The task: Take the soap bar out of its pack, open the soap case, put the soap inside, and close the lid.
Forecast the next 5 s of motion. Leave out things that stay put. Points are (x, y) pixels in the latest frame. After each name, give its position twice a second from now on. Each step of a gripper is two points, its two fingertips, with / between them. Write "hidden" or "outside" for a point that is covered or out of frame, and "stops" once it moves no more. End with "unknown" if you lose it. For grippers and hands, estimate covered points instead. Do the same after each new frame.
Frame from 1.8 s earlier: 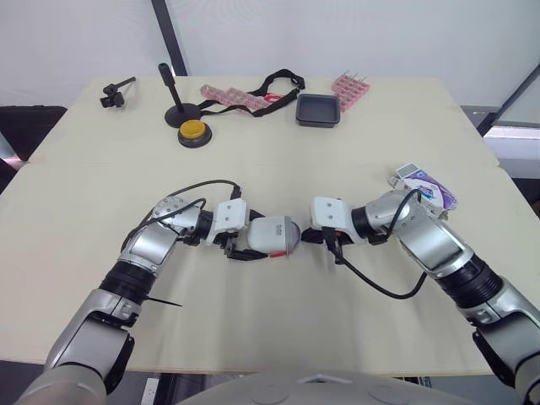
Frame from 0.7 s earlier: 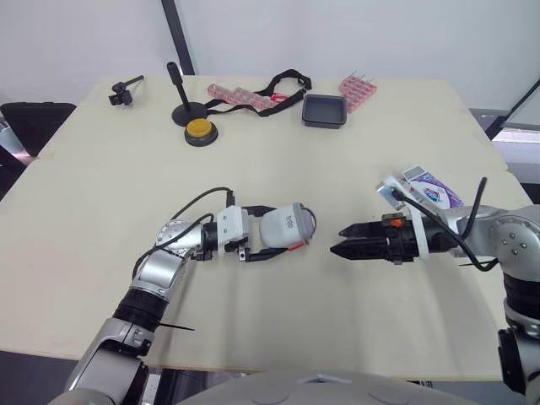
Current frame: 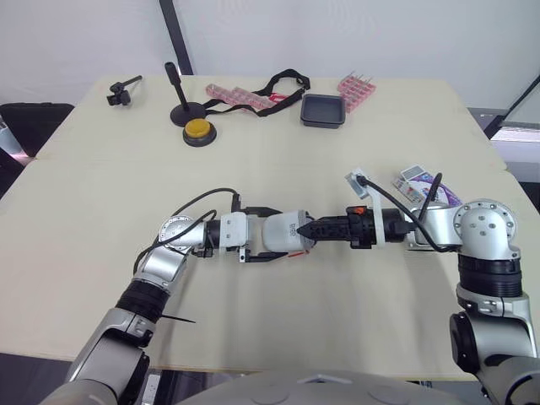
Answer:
white soap case body with red strap: (286, 232) (287, 231) (289, 230) (289, 230) (289, 231) (290, 232) (307, 235) (317, 229) (315, 226) stops
purple soap bar: (294, 231) (295, 230) (296, 230) (297, 230) (296, 230) (298, 231) (314, 232) (323, 225) (320, 222) stops
left gripper: (289, 253)/(287, 214) (290, 252)/(288, 213) (291, 251)/(290, 213) (292, 251)/(290, 213) (291, 252)/(290, 213) (288, 253)/(286, 213) (276, 248)/(275, 209) (300, 245)/(298, 208) (316, 241)/(312, 206) (321, 243)/(317, 206) (323, 242)/(319, 205)
right gripper: (296, 230)/(307, 230) (293, 235)/(304, 234) (287, 237)/(298, 236) (286, 241)/(297, 238) (288, 243)/(297, 239) (291, 244)/(298, 239) (310, 248)/(314, 235) (328, 241)/(328, 221) (323, 238)/(324, 216) stops

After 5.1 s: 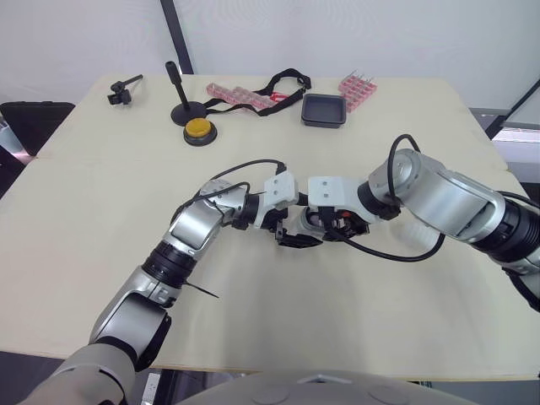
white soap case body with red strap: (313, 225) (315, 224) (315, 224) (316, 224) (305, 221) (305, 231) (305, 237) (304, 238) (304, 239) stops
purple soap bar: (316, 222) (317, 221) (317, 221) (317, 222) (305, 218) (306, 227) (306, 233) (305, 234) (306, 236) stops
left gripper: (323, 242)/(319, 205) (322, 235)/(318, 211) (322, 235)/(318, 211) (318, 235)/(316, 211) (309, 231)/(304, 206) (309, 240)/(305, 215) (308, 246)/(305, 221) (308, 248)/(304, 221) (308, 249)/(304, 222) stops
right gripper: (321, 238)/(321, 215) (321, 238)/(321, 215) (321, 238)/(321, 215) (323, 251)/(323, 208) (321, 245)/(326, 208) (387, 241)/(404, 209) (453, 255)/(482, 231) (481, 267)/(509, 245) (451, 249)/(469, 219) (424, 248)/(437, 218) (412, 249)/(424, 220)

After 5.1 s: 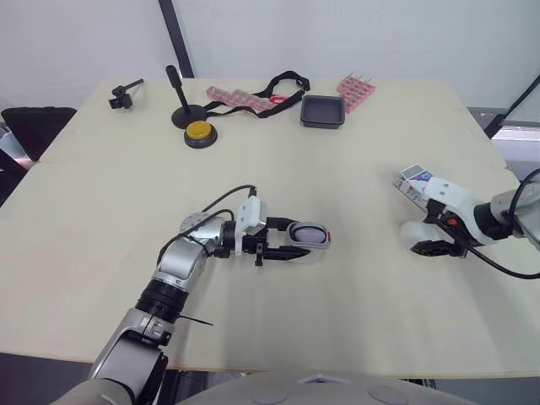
white soap case body with red strap: (308, 241) (309, 238) (312, 229) stops
white soap case lid: (419, 235) (406, 222) (378, 192) (330, 205) (317, 211) stops
purple soap bar: (309, 237) (310, 234) (313, 225) hidden hidden hidden hidden hidden hidden hidden hidden
left gripper: (310, 251)/(307, 224) (312, 248)/(309, 221) (316, 238)/(312, 213) (318, 233)/(314, 210) stops
right gripper: (410, 249)/(422, 220) (402, 234)/(408, 210) (375, 206)/(375, 179) (334, 218)/(330, 193) (321, 224)/(317, 199) (316, 224)/(314, 199) (315, 228)/(312, 199) (315, 235)/(310, 198) (312, 232)/(308, 197) (310, 229)/(306, 195) (307, 228)/(303, 193)

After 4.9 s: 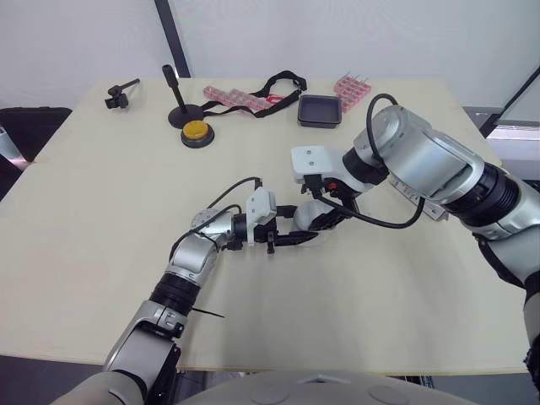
right gripper: (308, 229)/(304, 194) (305, 224)/(300, 186) (305, 208)/(305, 170) (329, 196)/(337, 161) (378, 231)/(396, 199) (392, 222)/(400, 208) (345, 190)/(346, 185) (307, 189)/(309, 186) (302, 198)/(304, 194) (302, 205)/(303, 201) (302, 211)/(303, 207)

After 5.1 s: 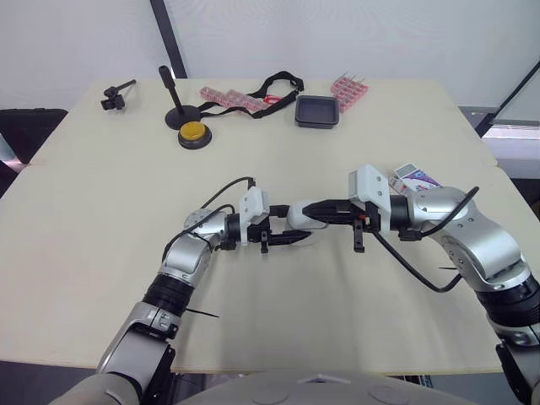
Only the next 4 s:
white soap case body with red strap: (307, 228) (307, 228) (307, 228) (307, 227) (301, 233) (291, 248) (290, 255) stops
white soap case lid: (308, 214) (307, 214) (307, 214) (307, 212) (302, 210) (291, 217) (291, 225) stops
left gripper: (312, 233)/(307, 210) (312, 232)/(307, 210) (311, 232)/(307, 210) (311, 231)/(307, 209) (307, 230)/(302, 215) (299, 234)/(296, 236) (291, 238)/(285, 237) (270, 236)/(259, 224) (249, 234)/(232, 212)
right gripper: (302, 213)/(303, 208) (301, 212)/(302, 207) (307, 216)/(308, 209) (340, 243)/(344, 218) (348, 261)/(354, 217) (346, 262)/(352, 218) (346, 263)/(352, 220) (350, 262)/(357, 221) (354, 260)/(363, 221)

